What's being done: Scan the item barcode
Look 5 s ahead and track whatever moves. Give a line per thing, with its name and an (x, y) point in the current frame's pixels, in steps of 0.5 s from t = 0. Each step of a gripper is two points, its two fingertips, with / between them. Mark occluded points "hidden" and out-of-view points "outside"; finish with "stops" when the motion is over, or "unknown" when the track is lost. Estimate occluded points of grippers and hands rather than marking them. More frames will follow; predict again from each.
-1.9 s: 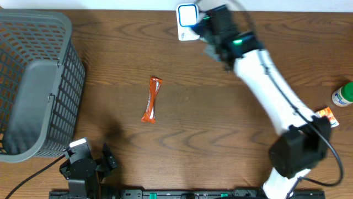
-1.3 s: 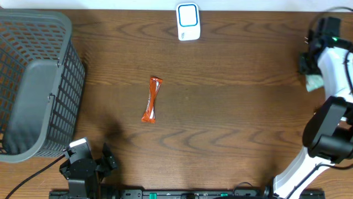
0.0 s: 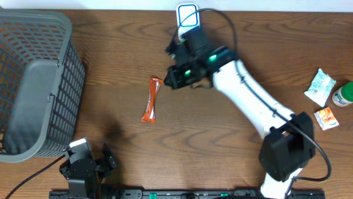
orange snack bar: (152, 100) (152, 100) (152, 100) hidden hidden hidden (158, 105) (158, 106) (161, 107) stops
robot's right gripper: (166, 81)/(166, 81) (153, 102)/(153, 102) (141, 107)/(141, 107) (169, 118)/(169, 118) (158, 86)/(158, 86) (155, 99)/(155, 99) (149, 100)/(149, 100) (150, 104)/(150, 104) (151, 117)/(168, 106) (160, 104)/(176, 83) (158, 107)/(169, 88)

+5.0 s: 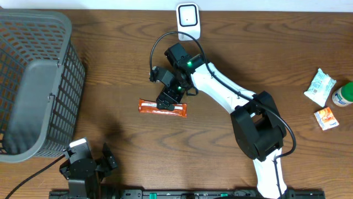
orange snack bar: (163, 108) (163, 110) (164, 111) (166, 112) (170, 111) (174, 109) (175, 109) (176, 110) (179, 110) hidden hidden
robot's right gripper: (158, 107)/(169, 88) (159, 115)/(166, 103) (161, 120)/(170, 109) (168, 116)/(171, 113) (172, 117)/(172, 117) (186, 96)/(186, 96) (188, 109)/(188, 109) (171, 122)/(186, 110) (169, 106)/(192, 92) (171, 119)/(192, 101) (177, 115)/(189, 103)

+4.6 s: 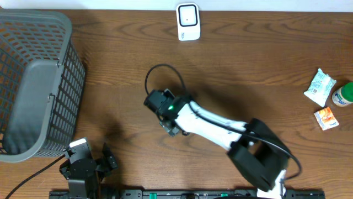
orange snack bar: hidden hidden (192, 103) (188, 117) (186, 118) hidden hidden hidden (168, 119) (166, 84) (170, 41)
robot's right gripper: (174, 123)/(192, 106) (179, 114)/(188, 104) (192, 110)/(192, 110) (181, 117)/(181, 117) (182, 130)/(198, 116) (184, 129)/(196, 116) (196, 123)/(196, 123) (180, 134)/(180, 134) (172, 128)/(172, 128) (165, 101)/(165, 101) (167, 51)/(167, 51)

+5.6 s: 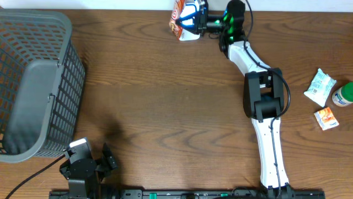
orange snack bar: (178, 17) (181, 29) (185, 29) (205, 20) (217, 8) (247, 10) (303, 32) (323, 65) (310, 77) (299, 82) (299, 82)
robot's right gripper: (177, 23)/(177, 23) (179, 33)/(179, 33) (185, 34)/(185, 34) (197, 27)/(197, 27) outside outside (293, 23)/(293, 23) (320, 61)/(320, 61) (296, 81)/(317, 97) (319, 52)/(345, 75) (343, 62)/outside

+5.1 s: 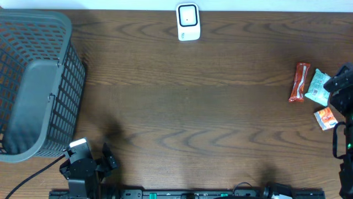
robot's right gripper: (346, 63)/outside (340, 106)/outside (345, 153)/outside (333, 123)/outside (296, 106)/(322, 109) (282, 104)/(306, 111) (274, 109)/(300, 118) (274, 109)/(300, 118) (264, 111)/(293, 114) stops

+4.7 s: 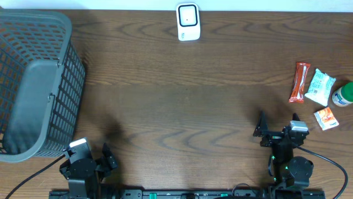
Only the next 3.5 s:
robot's left gripper: (76, 156)/(104, 146) (75, 152)/(104, 142) (64, 119)/(91, 107) (83, 118)/(108, 110) (86, 116)/(113, 111) stops

